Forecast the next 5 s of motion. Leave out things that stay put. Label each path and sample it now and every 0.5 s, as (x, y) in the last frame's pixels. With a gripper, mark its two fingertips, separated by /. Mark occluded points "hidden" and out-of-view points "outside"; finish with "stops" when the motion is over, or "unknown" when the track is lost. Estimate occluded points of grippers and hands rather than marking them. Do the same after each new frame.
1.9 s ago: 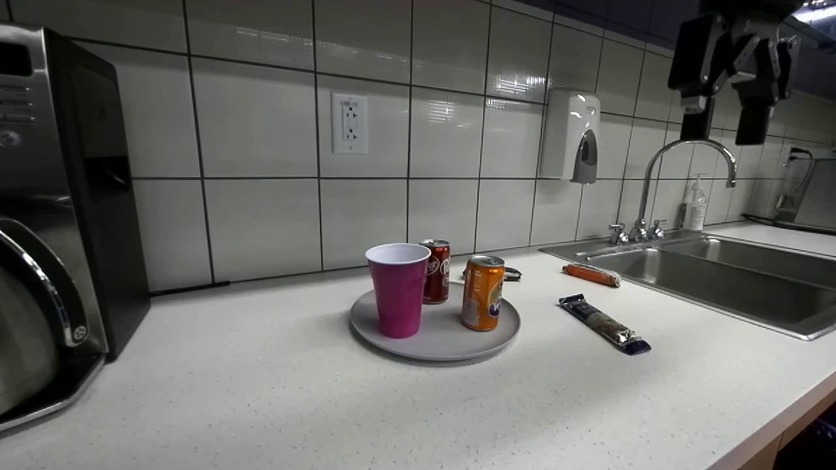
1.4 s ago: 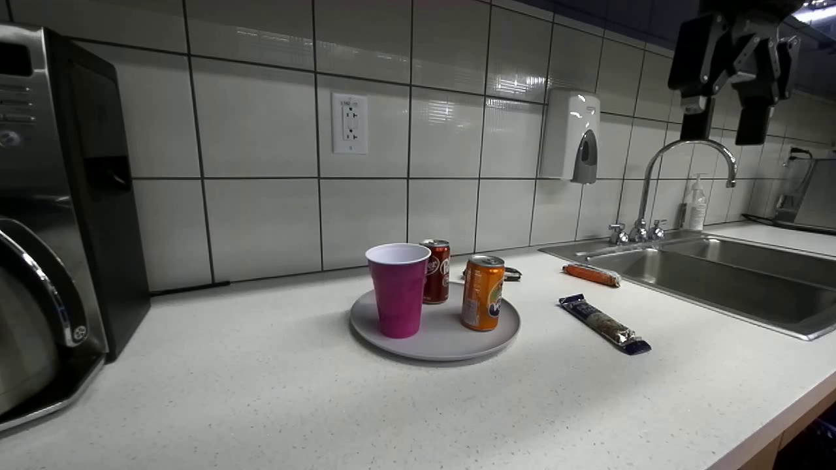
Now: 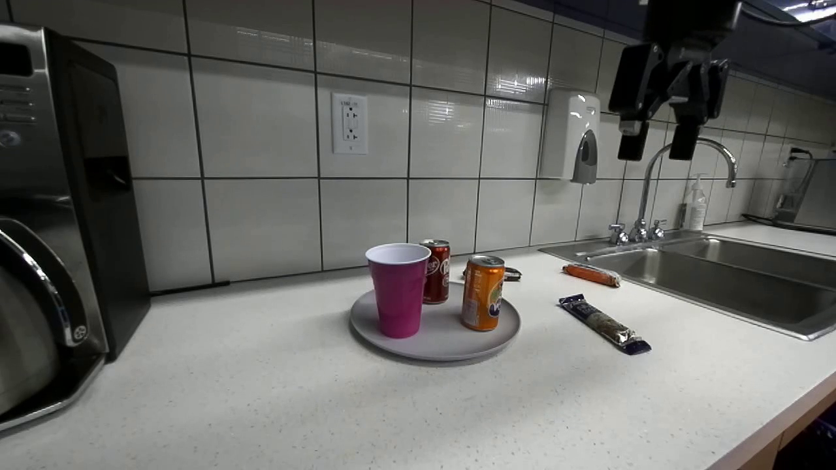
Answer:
gripper: (676, 158)/(633, 160) (628, 190)/(587, 196) (587, 214)/(548, 223) (559, 227)/(522, 240) (532, 236)/(496, 250) (513, 248)/(477, 262) (503, 259)/(468, 273) (497, 264)/(461, 279) (504, 271)/(469, 286) (503, 272)/(469, 286) (496, 278)/(473, 288)

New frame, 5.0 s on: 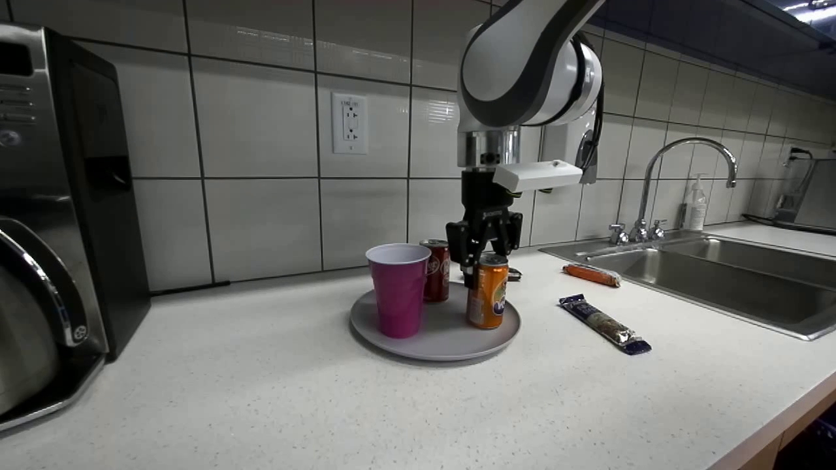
orange Fanta can: (487, 291) (489, 287) (491, 282) (515, 292) (545, 302) (585, 315) (594, 331) (588, 344) (581, 360) stops
gripper: (496, 278)/(473, 288) (493, 275)/(470, 285) (500, 269)/(476, 279) (520, 277)/(493, 289) (554, 284)/(527, 298) (597, 296)/(567, 310) (603, 307)/(572, 322) (596, 321)/(566, 337) (590, 338)/(559, 354) (586, 315)/(540, 336) (568, 281)/(521, 297)

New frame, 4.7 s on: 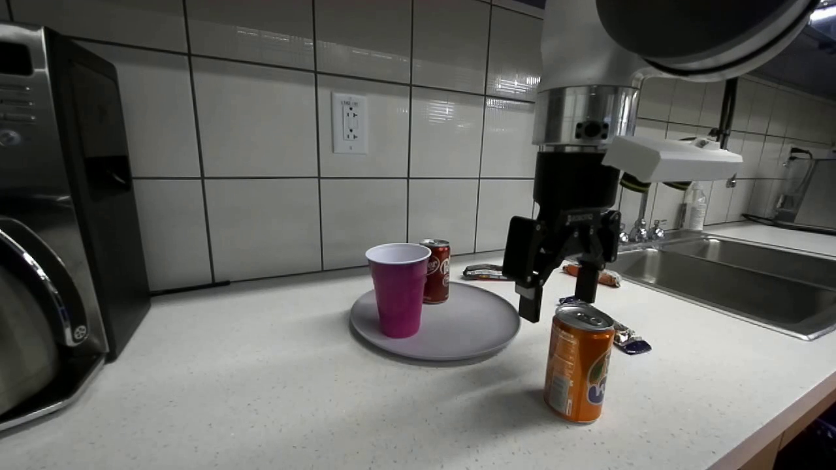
pink plastic cup: (398, 289) (398, 289) (398, 289) (398, 289) (398, 289) (398, 289) (398, 289) (398, 289) (399, 287) (395, 278) (391, 269)
gripper: (579, 300)/(532, 319) (556, 265)/(508, 279) (523, 245)/(473, 255) (487, 238)/(433, 245) (457, 240)/(399, 248) (457, 246)/(400, 253) (456, 251)/(401, 257) (452, 259)/(408, 264) (435, 265)/(422, 266) (419, 260)/(417, 260) (413, 242)/(410, 242)

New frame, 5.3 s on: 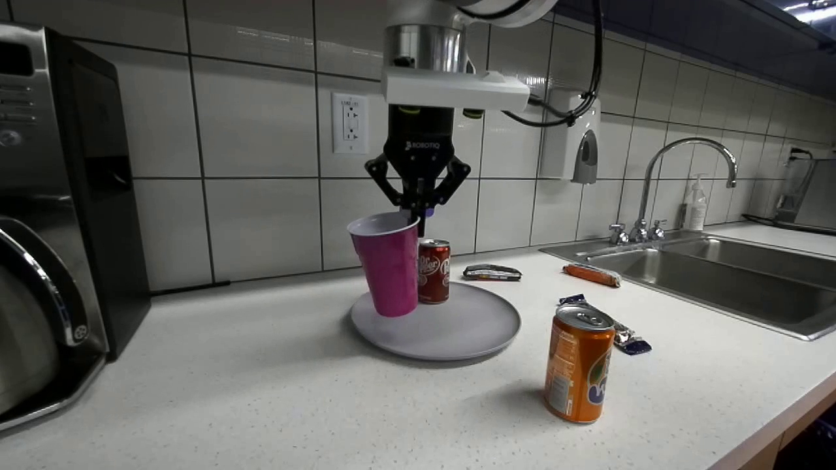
pink plastic cup: (388, 262) (402, 291) (418, 323) (435, 355) (441, 367) (447, 379) stops
gripper: (416, 235)/(413, 235) (431, 248)/(427, 248) (454, 281)/(449, 282) (471, 307)/(467, 308) (475, 313)/(470, 315) (499, 305)/(448, 316) (516, 271)/(436, 283) (528, 246)/(456, 253) (533, 236)/(471, 242) (506, 247)/(450, 253) (490, 247)/(438, 253)

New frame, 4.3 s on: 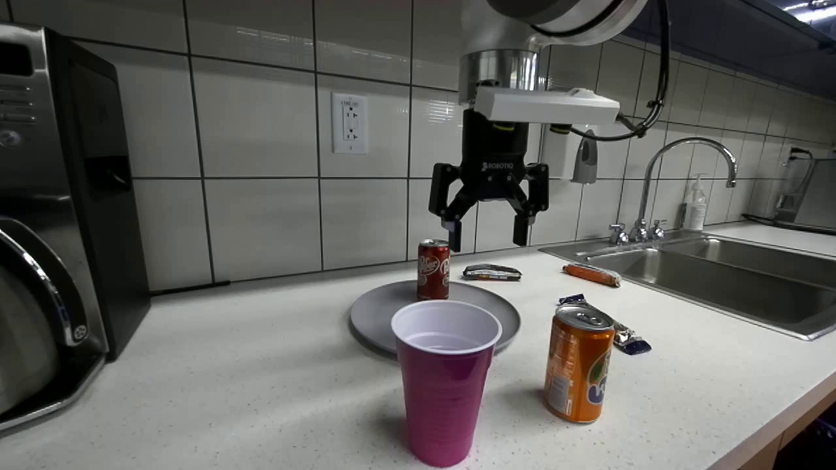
red Dr Pepper can: (434, 272) (434, 272) (434, 272) (434, 272) (434, 272) (434, 272) (434, 272) (434, 272) (432, 272) (430, 271) (413, 268)
gripper: (516, 244)/(458, 251) (492, 247)/(439, 253) (489, 250)/(440, 256) (480, 253)/(435, 260) (469, 250)/(427, 257) (462, 255)/(421, 262) (455, 257)/(415, 265) (449, 258)/(413, 265) (445, 262)/(419, 267) (443, 262)/(417, 267) (426, 259)/(399, 265)

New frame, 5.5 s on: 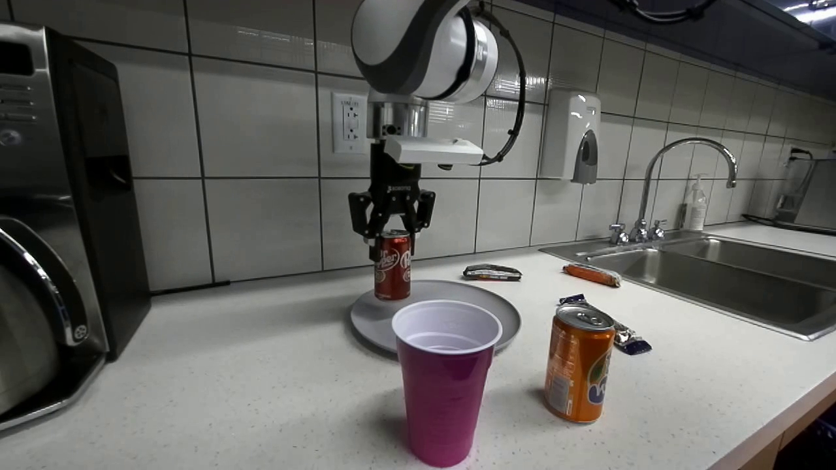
red Dr Pepper can: (392, 265) (371, 278) (357, 293) (346, 310) (332, 325) (327, 334) stops
gripper: (406, 255)/(377, 261) (385, 265)/(353, 273) (371, 280)/(337, 291) (361, 291)/(325, 304) (350, 306)/(311, 322) (341, 311)/(301, 329) (347, 303)/(293, 325) (348, 282)/(287, 304) (364, 249)/(308, 264) (400, 227)/(350, 236) (442, 225)/(398, 235)

